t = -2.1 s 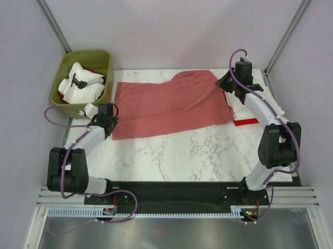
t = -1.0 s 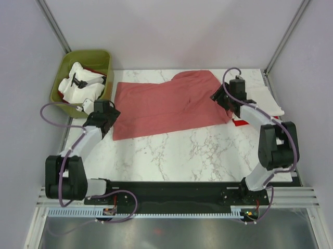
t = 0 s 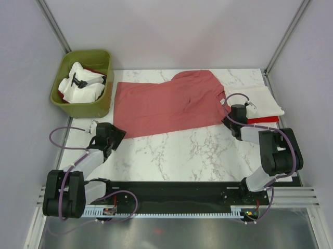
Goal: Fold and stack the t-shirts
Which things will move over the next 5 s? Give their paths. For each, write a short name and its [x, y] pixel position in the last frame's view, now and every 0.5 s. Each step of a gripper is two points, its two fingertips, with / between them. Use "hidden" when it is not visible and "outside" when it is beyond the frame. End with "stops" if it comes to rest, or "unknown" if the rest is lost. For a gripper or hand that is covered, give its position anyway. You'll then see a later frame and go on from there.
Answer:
salmon-pink t-shirt: [172, 105] [172, 105] [172, 105] [172, 105] [172, 106] [173, 108] [173, 110] [173, 112] stops
robot's left gripper: [119, 140]/[125, 132] [117, 139]/[120, 133] [116, 140]/[119, 134] [117, 140]/[119, 136] [118, 135]/[118, 135] [113, 136]/[113, 136] [109, 139]/[109, 139] [109, 141]/[109, 141] stops
robot's right gripper: [224, 119]/[229, 122] [227, 121]/[227, 121] [226, 121]/[226, 121] [225, 121]/[225, 121] [225, 122]/[225, 122] [226, 126]/[226, 126] [232, 133]/[235, 138] [229, 137]/[232, 142] [226, 134]/[232, 142] [226, 137]/[231, 143] [230, 130]/[235, 138]

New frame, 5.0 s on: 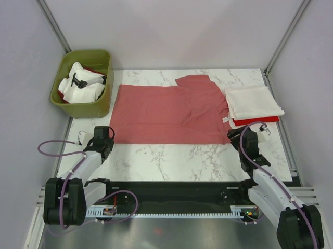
salmon-pink t-shirt: [173, 113] [173, 113] [173, 113] [173, 113] [173, 113] [172, 112] [171, 110] [170, 112] [170, 124] [172, 130] [172, 130]
robot's left gripper: [110, 142]/[110, 142] [110, 142]/[110, 142] [110, 142]/[110, 142] [110, 142]/[110, 142] [110, 142]/[110, 142] [110, 142]/[110, 142] [110, 133]/[110, 133] [103, 133]/[103, 133] [105, 152]/[105, 152] [100, 152]/[107, 135] [108, 118]/[120, 106]
robot's right gripper: [229, 130]/[235, 138] [222, 136]/[227, 144] [221, 135]/[227, 143] [219, 138]/[225, 145] [226, 138]/[229, 142] [231, 138]/[231, 138] [230, 109]/[230, 109] [232, 126]/[232, 126] [232, 137]/[235, 142] [224, 127]/[232, 132] [208, 103]/[216, 106]

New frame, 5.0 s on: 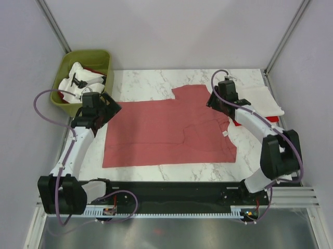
robot's left gripper: [108, 118]/[120, 106] [116, 103]/[129, 95] [122, 95]/[134, 88] [120, 104]/[132, 97] [120, 104]/[132, 97] [120, 104]/[132, 97] [121, 103]/[133, 96] [120, 102]/[131, 96] [119, 99]/[128, 92] [121, 96]/[127, 91] [121, 95]/[128, 90]
robot's right gripper: [208, 103]/[216, 106] [198, 86]/[207, 88] [195, 83]/[205, 84] [210, 83]/[210, 83] [206, 82]/[215, 85] [199, 85]/[203, 85] [211, 85]/[211, 85] [217, 88]/[217, 88] stops

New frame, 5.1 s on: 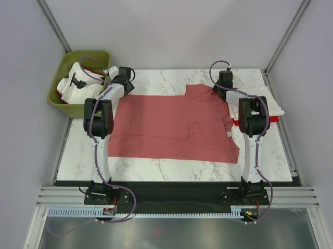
salmon-pink t-shirt: [174, 126] [174, 126] [174, 126] [174, 126] [174, 126] [174, 126] [174, 126] [174, 126] [174, 128] [174, 131] [173, 134]
robot's left gripper: [121, 95]/[129, 90] [127, 95]/[138, 91] [125, 94]/[136, 90] [124, 96]/[134, 93] [129, 96]/[130, 96] [129, 96]/[129, 96] [129, 96]/[129, 96] [127, 98]/[127, 98] [125, 102]/[125, 102] [123, 105]/[123, 105] [122, 110]/[122, 110]
robot's right gripper: [217, 88]/[217, 88] [217, 88]/[217, 88] [217, 88]/[217, 88] [217, 88]/[217, 88] [217, 88]/[217, 88] [217, 89]/[217, 89] [220, 78]/[220, 78] [222, 86]/[222, 86] [225, 88]/[225, 88] [228, 92]/[228, 92] [227, 102]/[227, 102]

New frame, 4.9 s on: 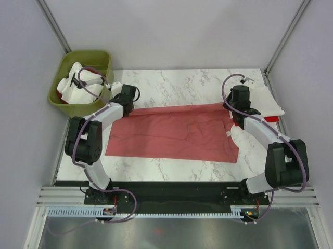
robot's left gripper: [123, 110]/[123, 110] [122, 109]/[122, 109] [118, 116]/[120, 115] [115, 122]/[122, 115] [140, 122]/[149, 117] [181, 112]/[190, 111] [194, 111]/[201, 112] [198, 116]/[200, 116] [198, 120]/[198, 120] [194, 122]/[194, 122] [190, 135]/[190, 135]
robot's right gripper: [227, 101]/[227, 101] [228, 110]/[228, 110] [229, 116]/[229, 116] [224, 120]/[230, 123] [204, 116]/[213, 118] [219, 116]/[225, 119] [215, 117]/[220, 121] [215, 118]/[220, 122] [217, 119]/[223, 122] [218, 121]/[223, 125] [217, 123]/[222, 126]

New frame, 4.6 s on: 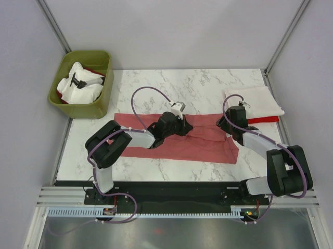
robot's left gripper: [192, 127]/[192, 127] [190, 136]/[190, 136] [184, 141]/[188, 143] [193, 124]/[198, 126] [193, 131]/[198, 133] [192, 136]/[196, 138] [193, 138]/[197, 140] [193, 140]/[198, 142] [191, 138]/[196, 139] [190, 139]/[196, 141] [189, 140]/[195, 142]
robot's right gripper: [217, 122]/[223, 126] [216, 123]/[222, 126] [213, 125]/[219, 129] [207, 137]/[213, 141] [206, 146]/[211, 149] [211, 150]/[216, 152] [224, 152]/[227, 155] [224, 147]/[224, 147] [217, 158]/[217, 158] [224, 154]/[224, 154] [220, 163]/[220, 163]

